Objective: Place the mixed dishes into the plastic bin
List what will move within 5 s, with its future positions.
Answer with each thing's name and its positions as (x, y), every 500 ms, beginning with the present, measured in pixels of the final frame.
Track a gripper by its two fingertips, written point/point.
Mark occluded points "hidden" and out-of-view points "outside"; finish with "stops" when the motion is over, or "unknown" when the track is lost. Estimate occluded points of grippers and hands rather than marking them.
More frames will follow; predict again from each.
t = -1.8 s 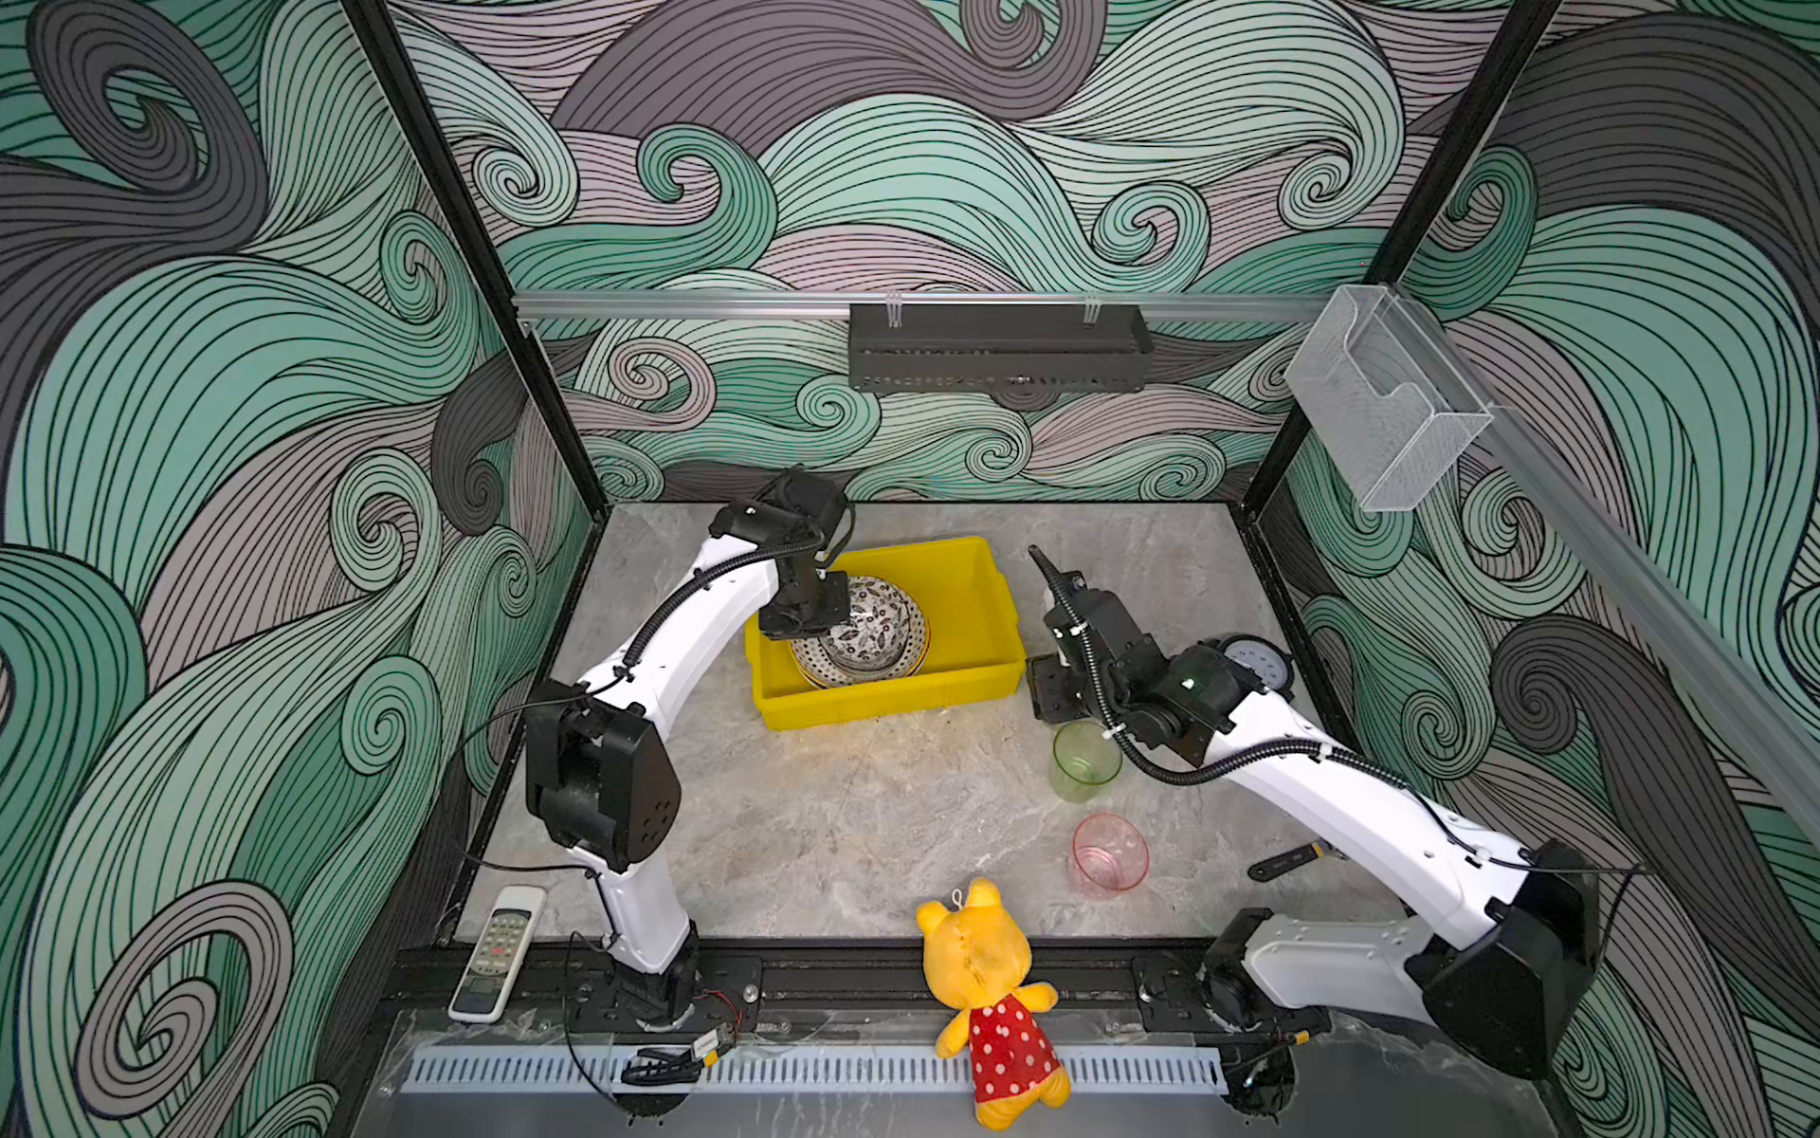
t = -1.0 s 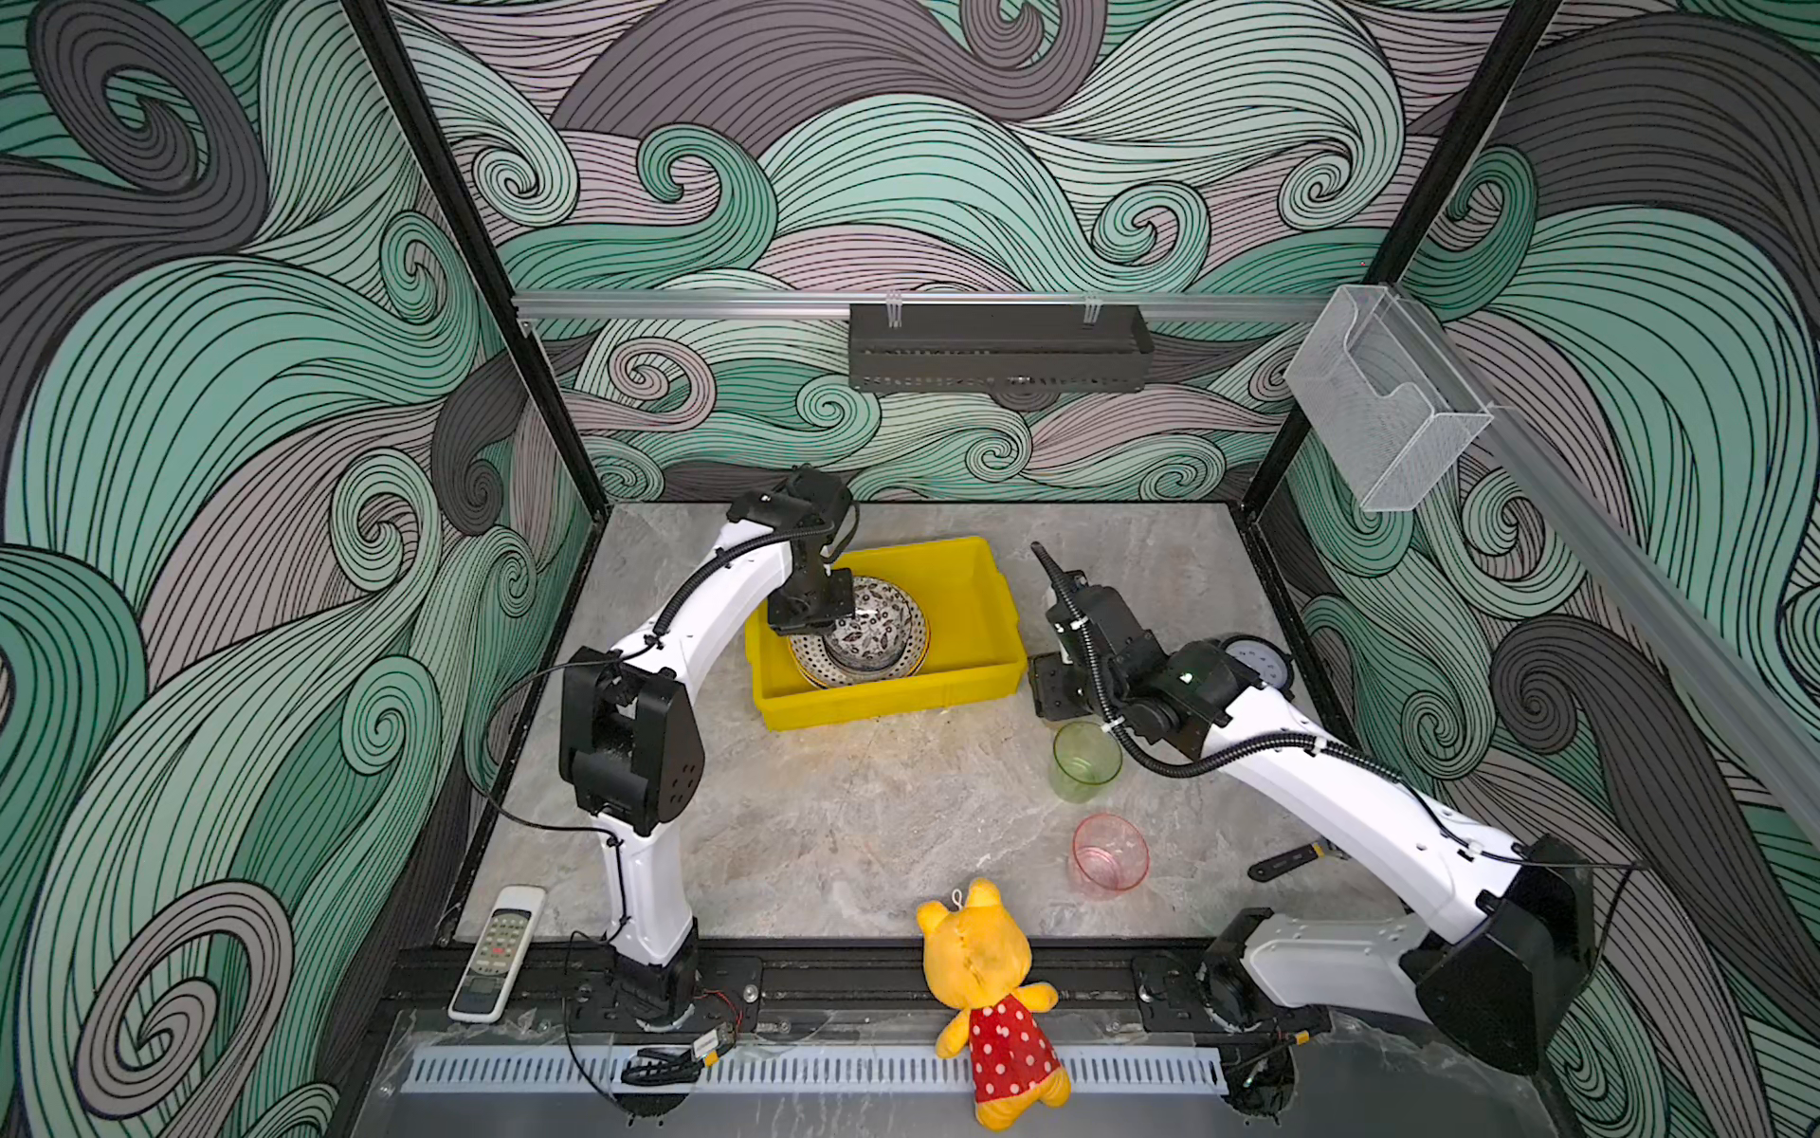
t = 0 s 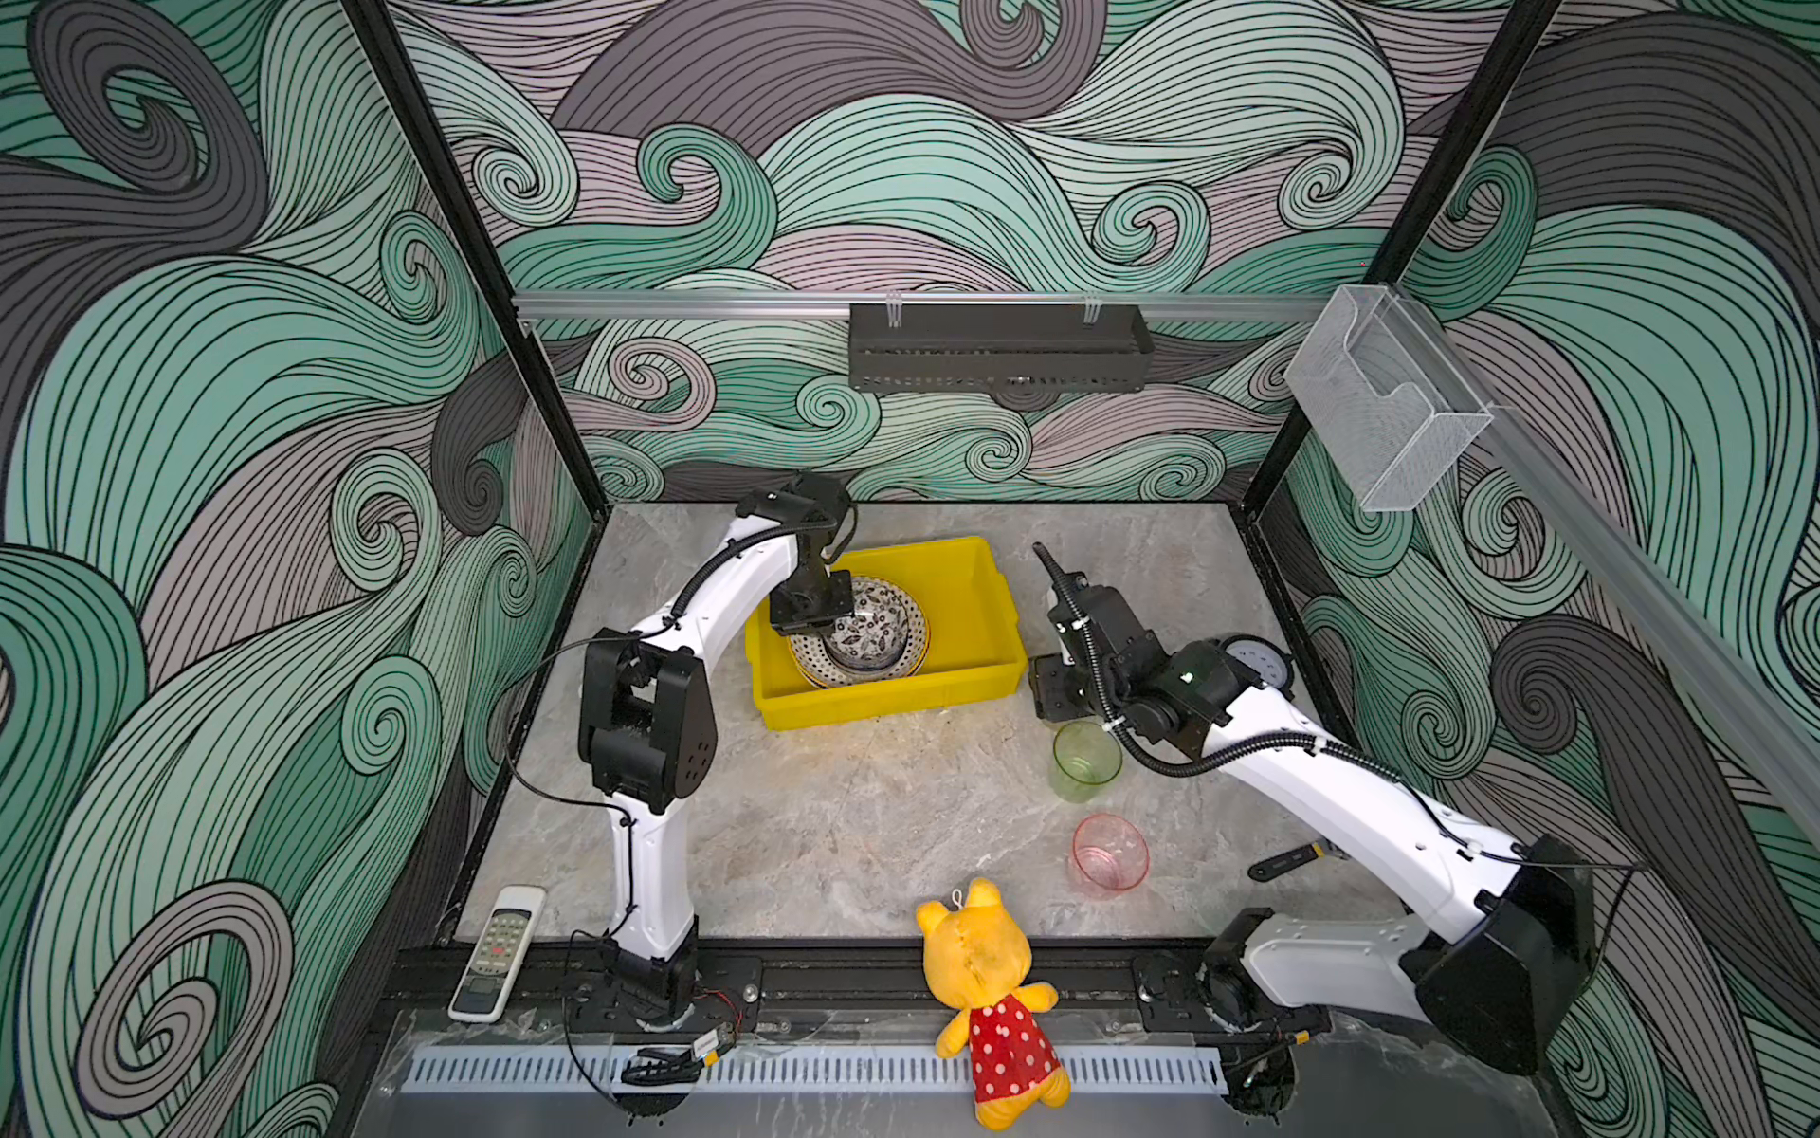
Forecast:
robot's right gripper: (1031, 679)/(1078, 671) (1032, 680)/(1078, 673) (1031, 683)/(1078, 676) (1030, 683)/(1077, 677) (1028, 684)/(1074, 678) (1027, 685)/(1073, 679) (1029, 685)/(1075, 680) (1029, 687)/(1076, 682) (1031, 687)/(1078, 681) (1047, 681)/(1096, 679) (1085, 671)/(1134, 674)

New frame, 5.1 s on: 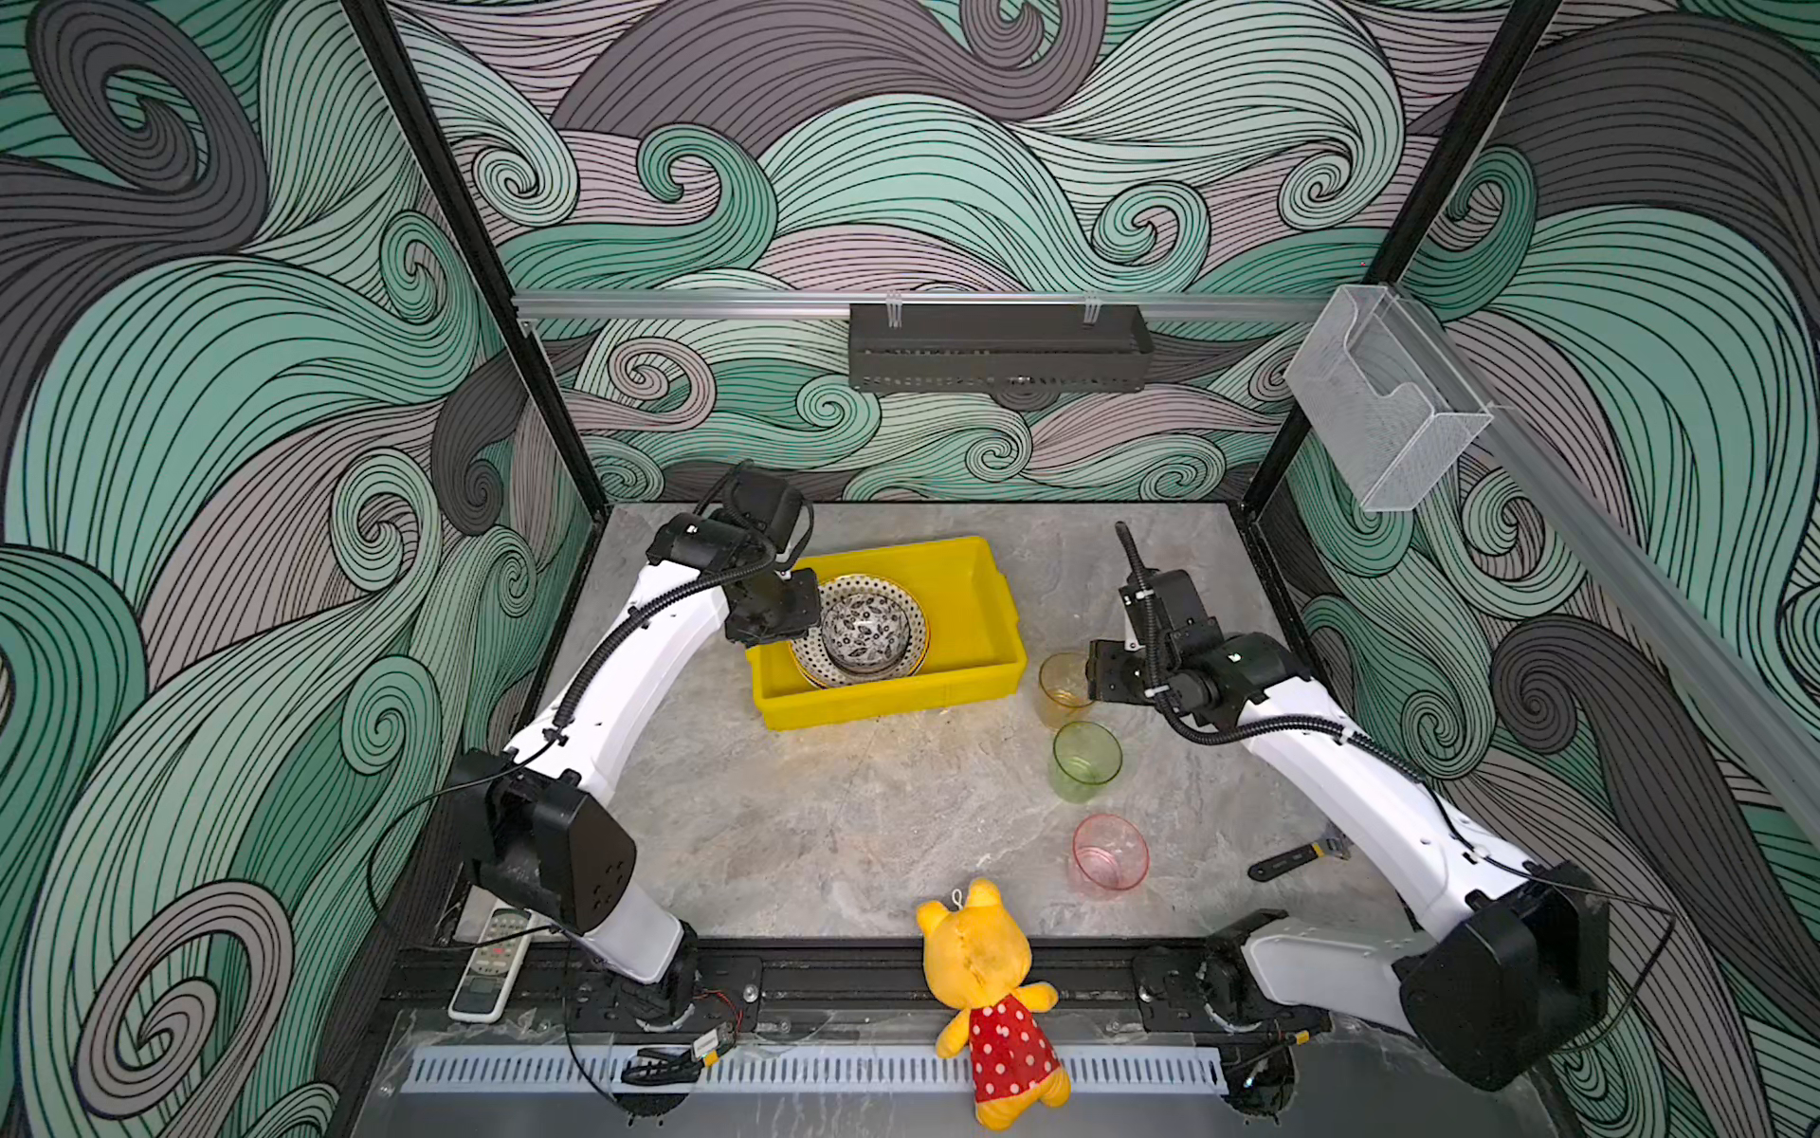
amber translucent cup: (1066, 686) (1066, 686) (1066, 686) (1066, 686) (1066, 686) (1067, 686) (1069, 686) (1072, 673) (1077, 658) (1081, 636) (1070, 611)
robot's right gripper: (1088, 670)/(1136, 674) (1101, 667)/(1148, 673) (1094, 670)/(1137, 676) (1087, 681)/(1126, 686) (1087, 682)/(1115, 686) (1091, 688)/(1106, 690) (1098, 690)/(1101, 690) (1105, 676)/(1109, 676) (1112, 662)/(1115, 663) (1118, 638)/(1121, 639) (1105, 609)/(1108, 609)

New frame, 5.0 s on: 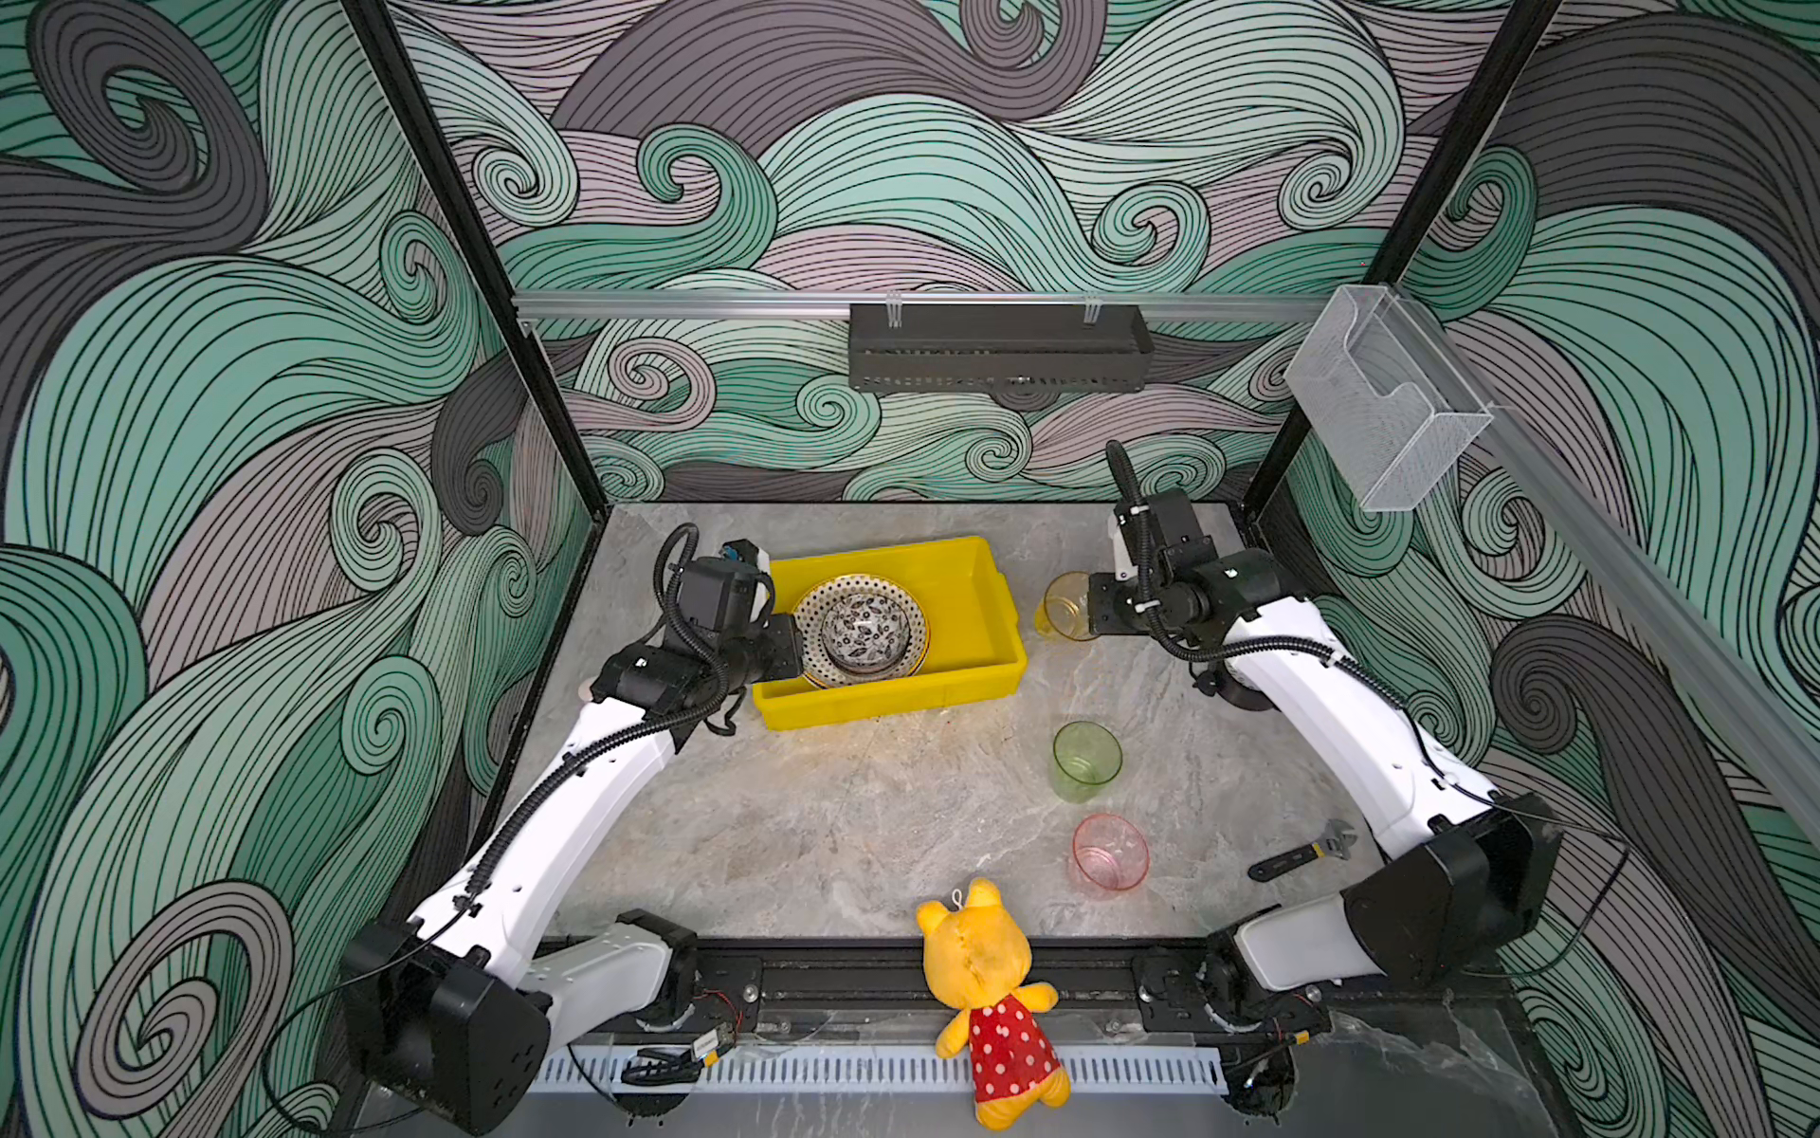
amber translucent cup: (1069, 609) (1044, 597) (1018, 600) (994, 610) (981, 621) (974, 630) stops
robot's left gripper: (782, 634)/(798, 632) (740, 632)/(758, 628) (732, 640)/(749, 635) (729, 645)/(746, 641) (730, 648)/(746, 644) stops
robot's right gripper: (1103, 607)/(1106, 608) (1072, 597)/(1075, 596) (1048, 597)/(1051, 597) (1019, 608)/(1022, 607) (1009, 616)/(1012, 615) (997, 625)/(1000, 625) (998, 635)/(1001, 634) (998, 637)/(1001, 636) (994, 641)/(1006, 638) (994, 638)/(1009, 635) (1007, 626)/(1024, 622)

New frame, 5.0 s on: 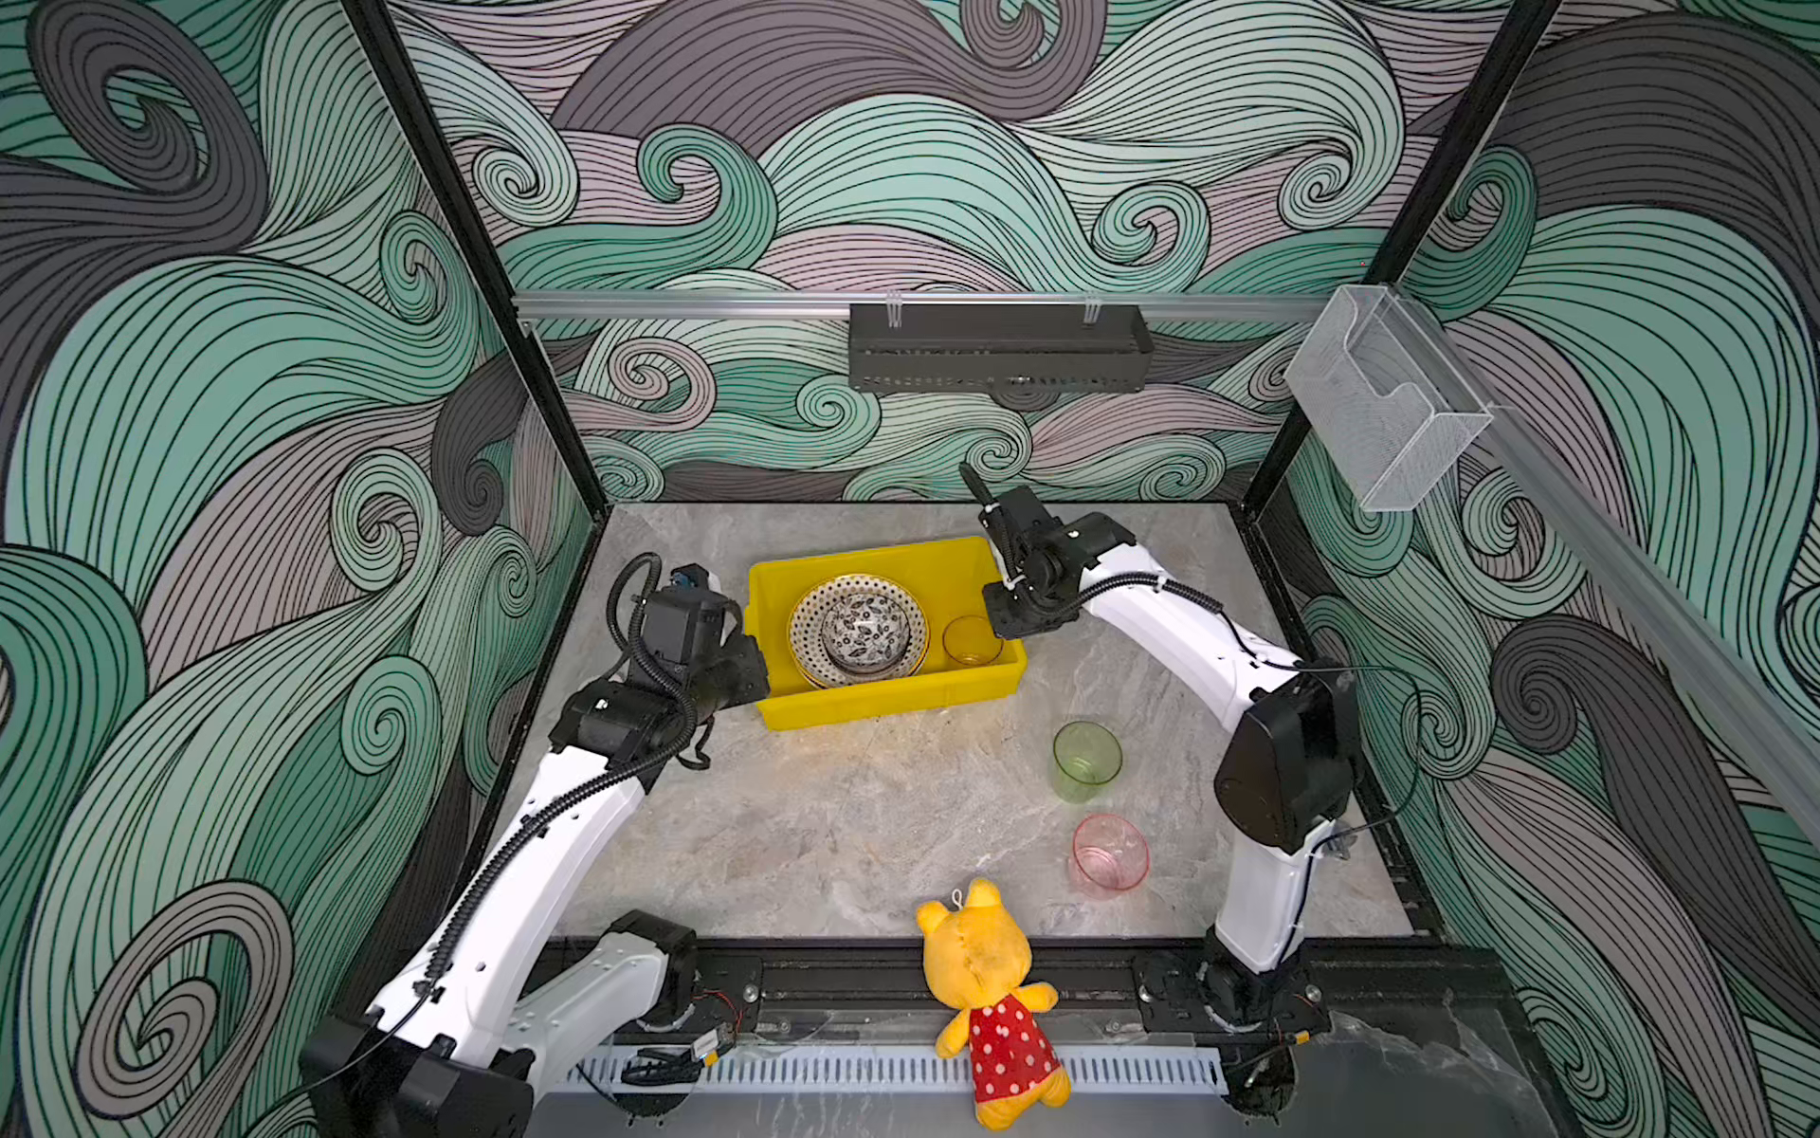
robot's left gripper: (737, 657)/(754, 653) (742, 658)/(760, 654) (753, 657)/(771, 653) (764, 651)/(781, 647) stops
robot's right gripper: (1006, 625)/(1023, 622) (1026, 634)/(1044, 630) (1048, 650)/(1068, 646) (1069, 674)/(1095, 669) (1089, 704)/(1120, 699) (1102, 732)/(1135, 729) (1103, 743)/(1134, 743) (1104, 750)/(1129, 750) (1107, 754)/(1119, 754) stops

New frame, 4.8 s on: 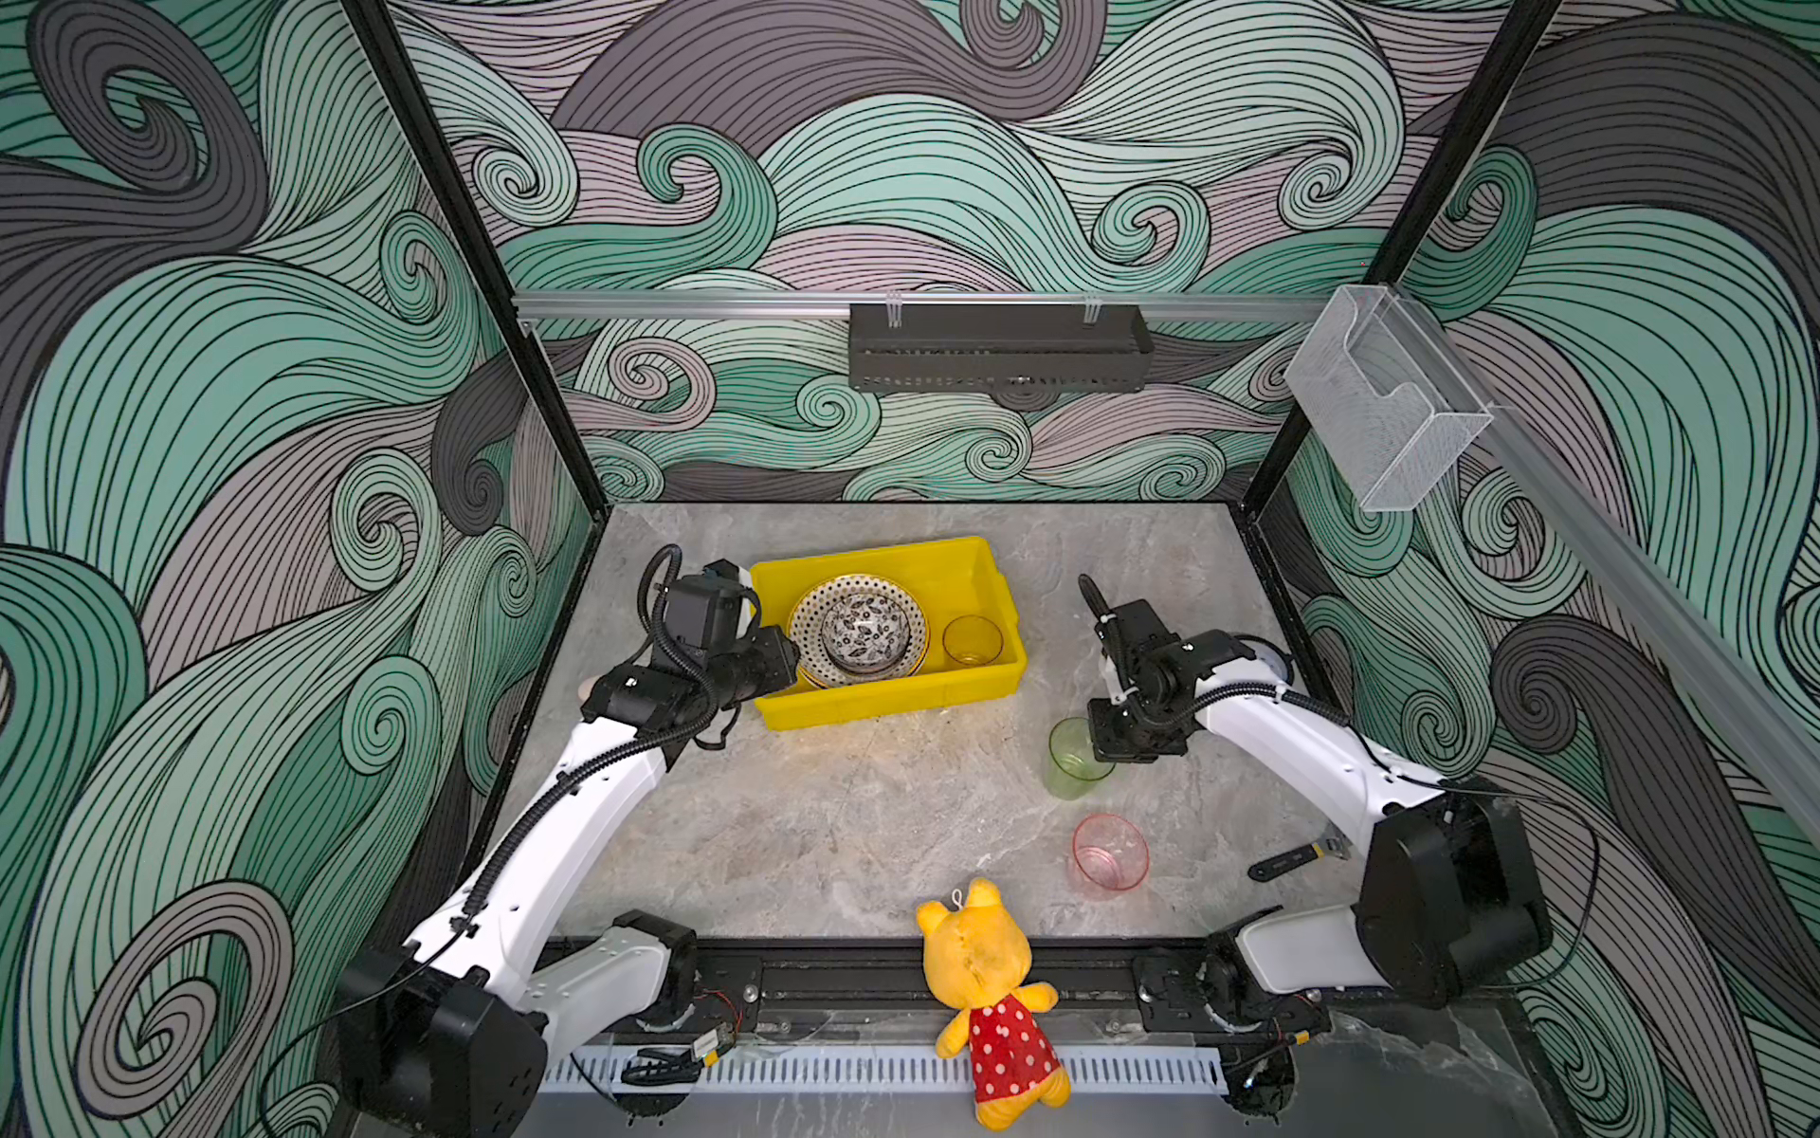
green translucent cup: (1078, 754) (1075, 735) (1072, 715) (1063, 684) (1048, 656) (1036, 633) (1009, 616) (995, 617) (984, 621) stops
robot's right gripper: (1109, 754)/(1112, 754) (1108, 738)/(1111, 738) (1104, 714)/(1107, 714) (1095, 683)/(1098, 683) (1078, 654)/(1080, 654) (1065, 628)/(1068, 627) (1039, 610)/(1041, 609) (1015, 606)/(1018, 606) (1015, 614)/(1018, 613) stops

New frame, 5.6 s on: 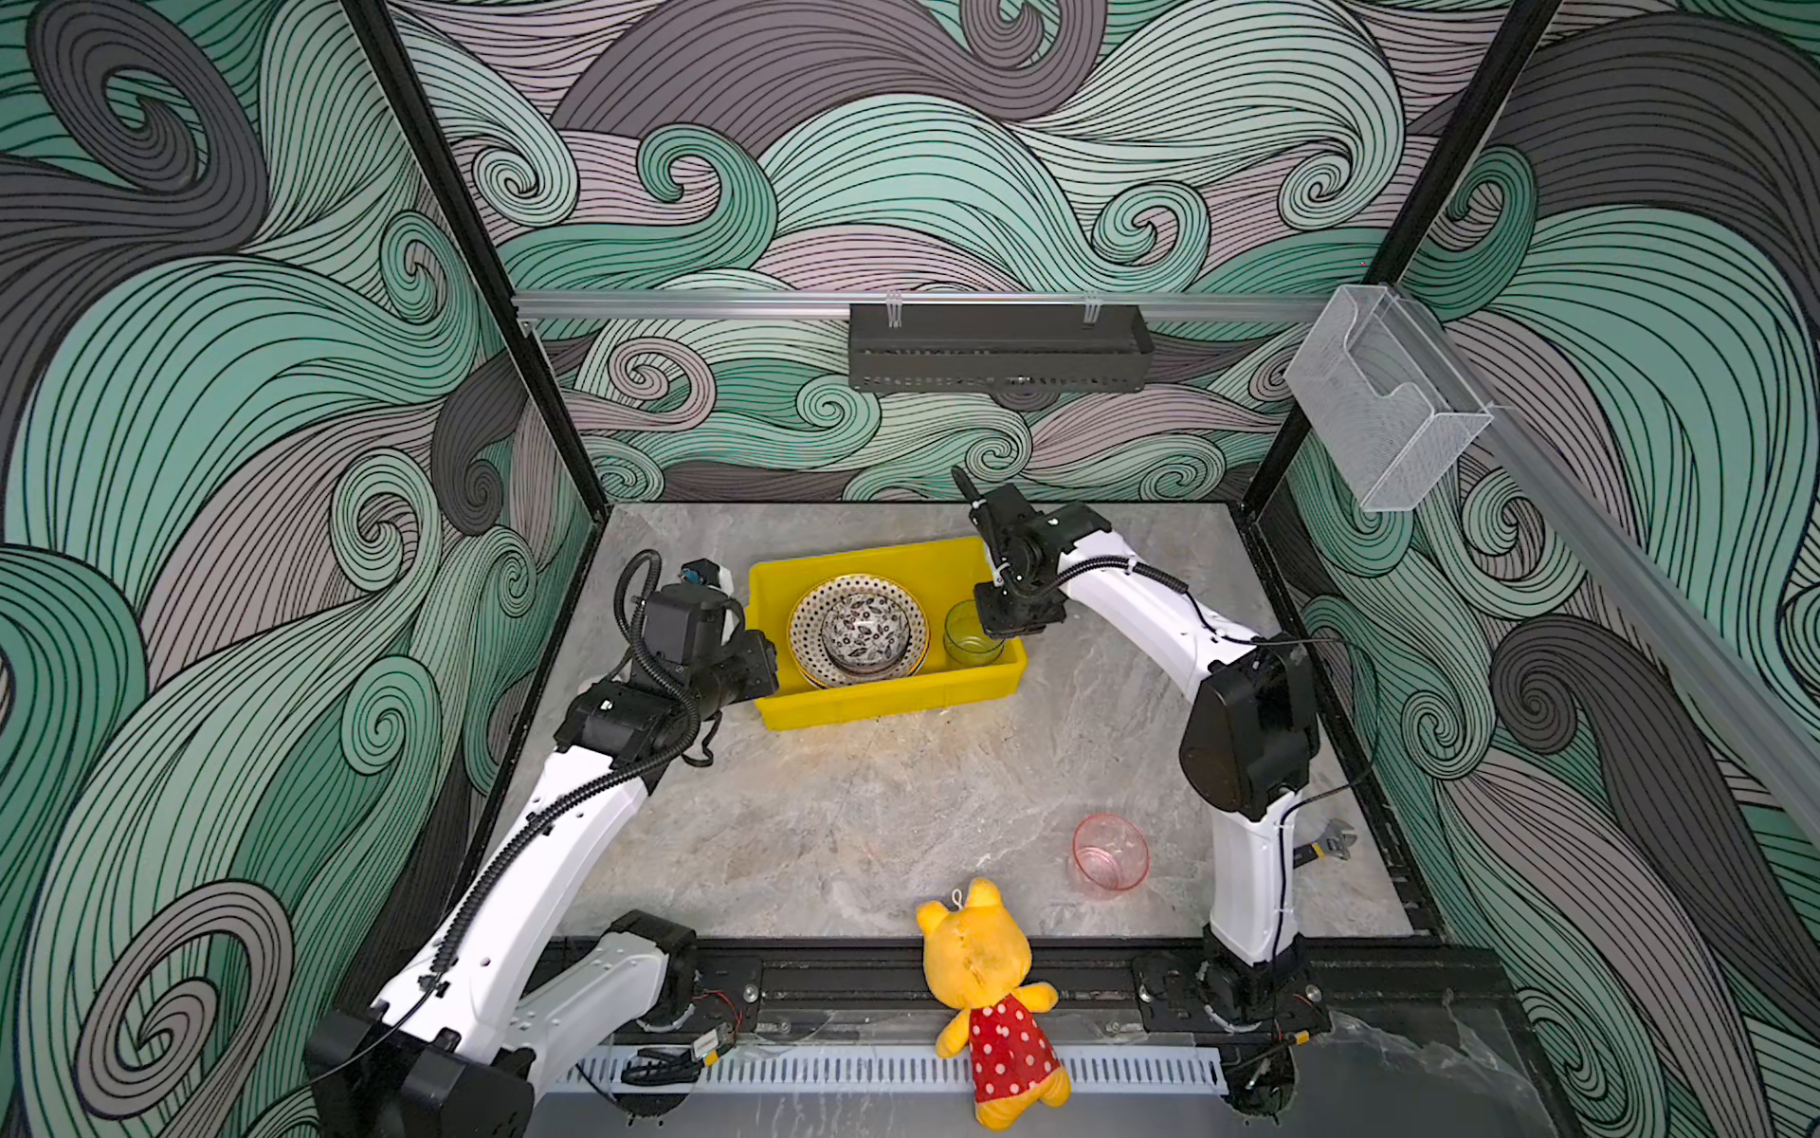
robot's right gripper: (1000, 632)/(1010, 630) (997, 631)/(1018, 628) (1002, 612)/(1027, 608) (1015, 614)/(1041, 610) (1036, 637)/(1064, 632) (1064, 660)/(1094, 656) (1078, 681)/(1112, 676) (1088, 710)/(1122, 704) (1107, 754)/(1144, 750) (1121, 779)/(1160, 776) (1129, 802)/(1169, 800)

